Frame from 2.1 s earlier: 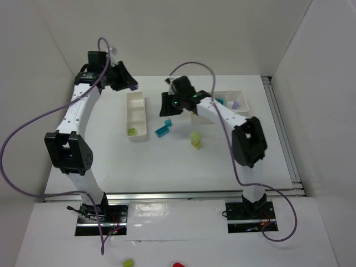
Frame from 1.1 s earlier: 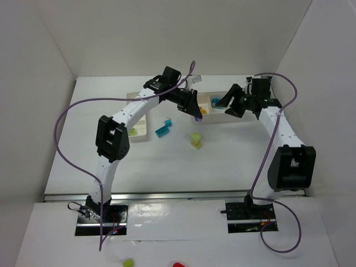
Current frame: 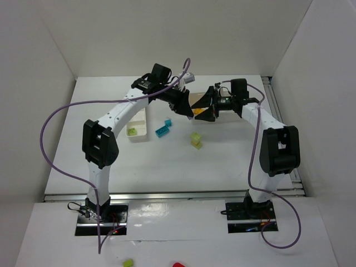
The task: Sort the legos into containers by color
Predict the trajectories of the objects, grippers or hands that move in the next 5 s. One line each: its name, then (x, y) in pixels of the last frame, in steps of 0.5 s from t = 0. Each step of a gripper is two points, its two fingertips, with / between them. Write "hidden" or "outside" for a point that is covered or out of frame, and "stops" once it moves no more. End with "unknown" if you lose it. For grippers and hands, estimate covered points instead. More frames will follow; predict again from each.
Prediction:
purple rounded lego: (190, 117) (189, 117) (189, 118) (189, 118) (192, 112) (210, 89) (228, 95) (235, 100) stops
robot's left gripper: (191, 112)/(193, 115) (189, 112)/(191, 116) (190, 112)/(192, 116) (189, 112)/(191, 115) (182, 105)/(191, 114) (158, 92)/(170, 96) (155, 115)/(169, 115) (153, 123)/(167, 122) (148, 121)/(163, 120) (124, 105)/(140, 100) (125, 109)/(140, 103)
robot's right gripper: (191, 107)/(194, 117) (189, 108)/(191, 116) (186, 110)/(188, 117) (185, 112)/(186, 117) (186, 110)/(187, 115) (211, 80)/(215, 84) (234, 92)/(240, 94) (234, 95)/(244, 99) (201, 95)/(211, 96) (159, 112)/(173, 110) (163, 124)/(173, 121)

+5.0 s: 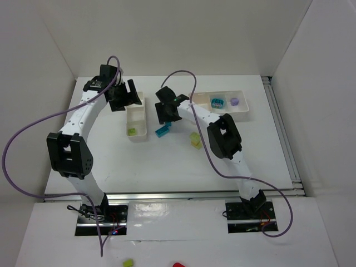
small teal lego: (168, 122) (168, 122) hidden (216, 111) hidden (216, 111) (216, 111) (216, 111) (216, 111) (216, 111) hidden
long teal lego: (162, 131) (162, 131) (162, 131) (162, 131) (162, 131) (162, 131) (161, 131) hidden (219, 104) (217, 108) (218, 108)
robot's left gripper: (125, 109)/(140, 103) (126, 109)/(141, 104) (127, 110)/(142, 105) (129, 110)/(144, 104) (127, 109)/(142, 104) (118, 104)/(134, 98) (119, 105)/(134, 99) (119, 106)/(134, 100) (140, 105)/(155, 103) (151, 110)/(167, 110) (147, 107)/(163, 108)
robot's right gripper: (163, 123)/(174, 121) (165, 123)/(171, 122) (190, 90)/(197, 90) (216, 100)/(225, 102) (181, 106)/(193, 105) (155, 134)/(170, 125) (158, 139)/(171, 129) (159, 132)/(169, 126) (205, 92)/(218, 94) (215, 98)/(229, 101) (186, 123)/(200, 118)

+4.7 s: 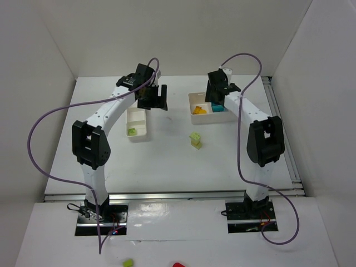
large lime green lego: (195, 137) (195, 137) (186, 141) (176, 146) (176, 146) (175, 145) (174, 144) (174, 144) (174, 144) (174, 143) (173, 136)
orange lego: (196, 142) (196, 142) (187, 146) (177, 150) (177, 150) (176, 148) (175, 147) (175, 147) (175, 147) (175, 146) (176, 138)
small lime green lego: (197, 145) (197, 145) (188, 149) (179, 152) (179, 152) (177, 150) (176, 149) (176, 149) (175, 149) (176, 148) (178, 140)
robot's left gripper: (150, 109)/(166, 109) (146, 107)/(162, 107) (145, 106)/(161, 106) (130, 103)/(146, 100) (163, 141)/(180, 141) (168, 146)/(185, 148) (152, 118)/(169, 120) (164, 135)/(178, 142) (170, 139)/(180, 145) (171, 142)/(179, 147) (176, 137)/(181, 140)
robot's right gripper: (212, 100)/(225, 102) (187, 133)/(201, 126) (183, 145)/(195, 139) (160, 136)/(171, 130) (203, 115)/(219, 117) (214, 112)/(230, 117) (214, 113)/(230, 118) (212, 114)/(229, 119) (212, 114)/(228, 119) stops

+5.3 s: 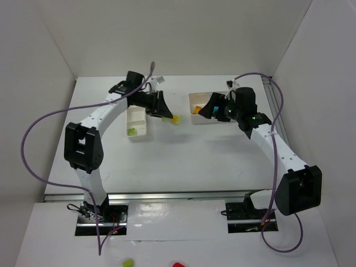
large lime green lego: (167, 118) (170, 110) (169, 108) (165, 109) (164, 125) (165, 133) (171, 130) (171, 130) (171, 130) (171, 130) hidden
orange lego: (175, 119) (177, 111) (176, 109) (186, 112) (196, 116) (202, 118) (200, 124) (190, 128) (185, 125) stops
small lime green lego: (178, 120) (182, 112) (181, 111) (190, 114) (199, 118) (205, 121) (203, 126) (195, 129) (190, 126) stops
robot's left gripper: (169, 118)/(173, 118) (173, 111)/(174, 109) (172, 109)/(173, 107) (165, 103)/(167, 102) (163, 126)/(169, 127) (157, 131)/(172, 134) (159, 111)/(174, 112) (173, 124)/(181, 123) (179, 123)/(183, 121) (175, 125)/(180, 131) (180, 121)/(187, 138)
robot's right gripper: (199, 112)/(211, 114) (183, 113)/(189, 115) (176, 110)/(178, 110) (187, 112)/(191, 114) (200, 118)/(205, 119) (201, 119)/(206, 120) (198, 122)/(203, 123) (189, 128)/(193, 128) (185, 125)/(187, 126) stops

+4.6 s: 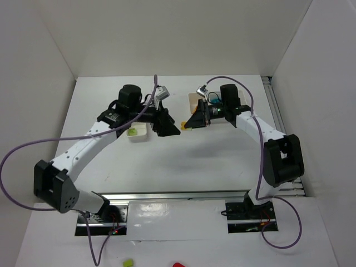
orange lego: (184, 126) (184, 125) (184, 126) (185, 130) (185, 131) (183, 130) (170, 118) (190, 96) (195, 106) (199, 111) (201, 111)
small lime green lego: (189, 127) (189, 126) (189, 128) (189, 132) (189, 133) (191, 132) (201, 122) hidden hidden hidden hidden
robot's left gripper: (175, 122)/(180, 132) (178, 123)/(186, 141) (177, 115)/(186, 133) (183, 123)/(187, 136) (185, 127)/(187, 134) (183, 127)/(185, 134) (170, 116)/(173, 122) (188, 93)/(192, 95) (193, 101)/(197, 101) (193, 101)/(204, 102) (125, 88)/(139, 83)
robot's right gripper: (185, 126)/(186, 127) (185, 124)/(185, 125) (185, 128)/(185, 129) (186, 130)/(185, 131) (184, 131)/(184, 132) (187, 131)/(186, 133) (196, 122)/(197, 123) (198, 109)/(204, 108) (226, 105)/(233, 107) (223, 106)/(229, 107) (167, 122)/(173, 120)

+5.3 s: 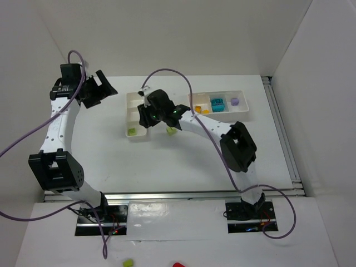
large lime green lego: (171, 130) (171, 130) (171, 130) (171, 130) (171, 128) (174, 119) (175, 118) (175, 118) (176, 118) (173, 116) (170, 114)
robot's left gripper: (101, 101)/(116, 92) (104, 107)/(119, 98) (110, 109)/(124, 100) (115, 110)/(130, 102) (120, 111)/(135, 105) (148, 113)/(162, 114) (162, 116)/(175, 125) (164, 114)/(174, 122) (169, 118)/(174, 122) (167, 118)/(171, 122) (165, 114)/(169, 118)
robot's right gripper: (141, 123)/(146, 120) (136, 126)/(149, 119) (159, 117)/(170, 114) (168, 126)/(180, 124) (168, 131)/(175, 129) (170, 117)/(177, 117) (170, 119)/(173, 120) (169, 119)/(172, 121) (170, 118)/(173, 121) (181, 108)/(184, 112) (175, 106)/(176, 112)

